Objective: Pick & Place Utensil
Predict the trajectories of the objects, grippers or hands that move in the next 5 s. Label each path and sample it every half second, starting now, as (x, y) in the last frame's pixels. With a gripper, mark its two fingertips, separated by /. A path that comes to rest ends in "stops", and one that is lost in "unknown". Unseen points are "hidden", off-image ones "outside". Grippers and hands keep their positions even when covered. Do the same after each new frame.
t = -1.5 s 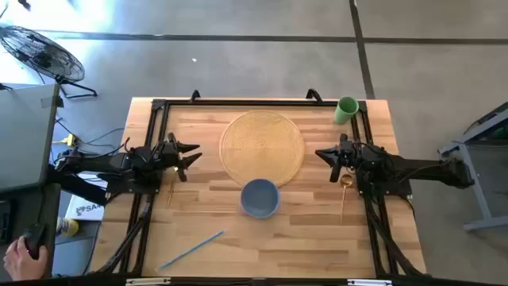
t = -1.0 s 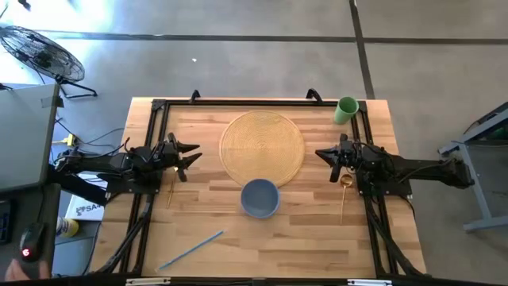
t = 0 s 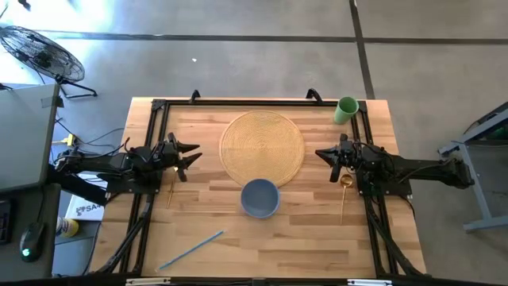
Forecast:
blue bowl: (260, 199) (260, 199) (260, 199) (260, 199) (260, 199) (260, 199) (260, 199) (260, 199) (261, 196) (264, 192) (267, 176)
robot's left gripper: (200, 147)/(202, 154) (202, 161)/(201, 168) (215, 173)/(213, 180) (230, 185)/(228, 193) (253, 197)/(248, 208) (259, 203)/(254, 215) (261, 210)/(258, 223) (262, 216)/(260, 224) (264, 213)/(263, 216) (264, 212)/(264, 212) (269, 191)/(269, 191)

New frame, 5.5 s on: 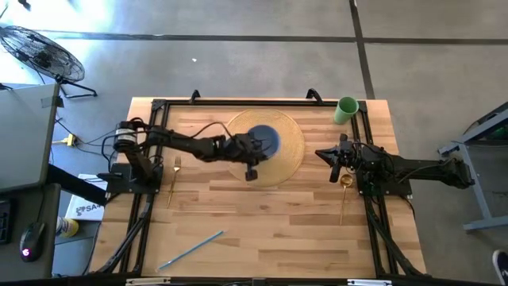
robot's left gripper: (268, 158)/(268, 158) (268, 151)/(268, 152) (268, 151)/(268, 153) (266, 147)/(266, 152) (265, 156)/(264, 163) (245, 163)/(244, 169) stops
robot's right gripper: (315, 152)/(315, 152) (315, 152)/(315, 152) (315, 152)/(315, 152) (315, 152)/(315, 152) (315, 151)/(316, 151) (315, 152)/(315, 151) (325, 130)/(325, 130) (329, 133)/(330, 132) (332, 131)/(341, 130) (332, 121)/(351, 122) (334, 112)/(353, 116)

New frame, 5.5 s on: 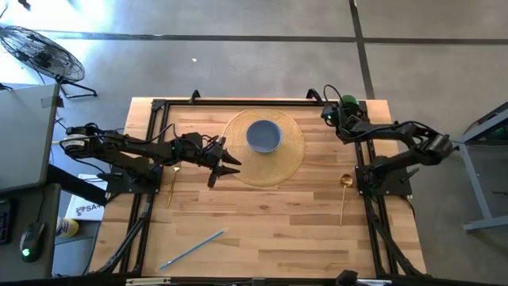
green cup: (346, 109) (348, 108) (344, 107) (325, 106) (302, 110) (293, 114) stops
robot's right gripper: (337, 106)/(354, 112) (338, 105)/(355, 111) (336, 106)/(352, 110) (316, 108)/(332, 106) (290, 116)/(303, 107) (285, 120)/(298, 110) (284, 122)/(297, 111) (285, 124)/(298, 113) (289, 131)/(302, 120) (298, 134)/(313, 125) (303, 150)/(316, 145)

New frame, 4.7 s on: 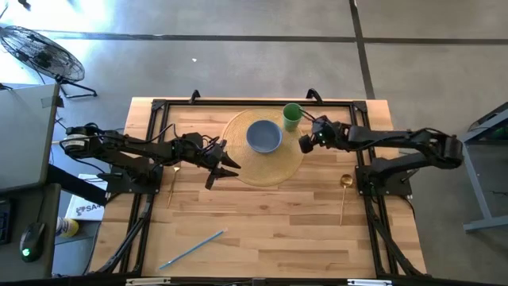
gold spoon: (344, 197) (344, 197) (344, 197) (344, 197) (343, 197) (342, 197) (333, 195) (322, 193) (315, 191) stops
robot's right gripper: (302, 139)/(316, 132) (313, 163)/(325, 159) (329, 185)/(339, 182) (343, 194)/(351, 192) (344, 195)/(349, 195) (339, 194)/(342, 194) (336, 193)/(337, 193) (319, 190)/(320, 190) (304, 189)/(306, 187) (299, 187)/(302, 184) (298, 188)/(301, 185)

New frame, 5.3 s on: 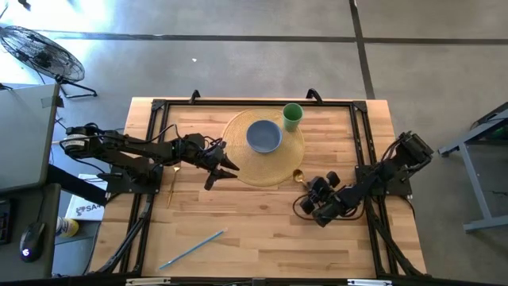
gold spoon: (310, 189) (307, 189) (301, 186) (281, 178) (275, 161) (269, 143) stops
robot's left gripper: (239, 170)/(238, 177) (239, 170)/(238, 176) (240, 169)/(239, 175) (237, 171)/(235, 177) (238, 170)/(236, 177) (238, 170)/(236, 177) (238, 170)/(236, 176) (238, 170)/(236, 176) (238, 170)/(236, 176) (229, 162)/(229, 168) (199, 156)/(203, 160)
robot's right gripper: (304, 186)/(306, 184) (301, 187)/(303, 184) (297, 183)/(298, 182) (271, 172)/(271, 172) (264, 141)/(264, 141) (265, 139)/(265, 139) (267, 139)/(267, 139) (265, 139)/(266, 139) (263, 138)/(265, 136) (260, 139)/(262, 135) (255, 160)/(258, 156)

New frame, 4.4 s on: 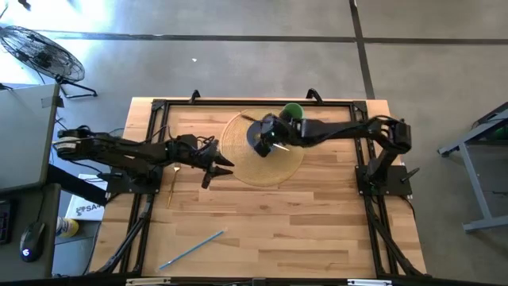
gold fork: (174, 181) (174, 181) (174, 181) (174, 181) (174, 181) (176, 182) (177, 182) (178, 182) (184, 178) (189, 179) (194, 179)
robot's left gripper: (234, 166)/(233, 172) (203, 153)/(207, 158) (180, 163)/(186, 165) (178, 170)/(183, 173) (175, 166)/(181, 169) (170, 172)/(175, 175) (175, 175)/(180, 179) (181, 170)/(185, 175) (187, 168)/(191, 173) (198, 168)/(201, 173) (202, 171)/(205, 177)
robot's right gripper: (260, 133)/(263, 130) (256, 160)/(258, 156) stops

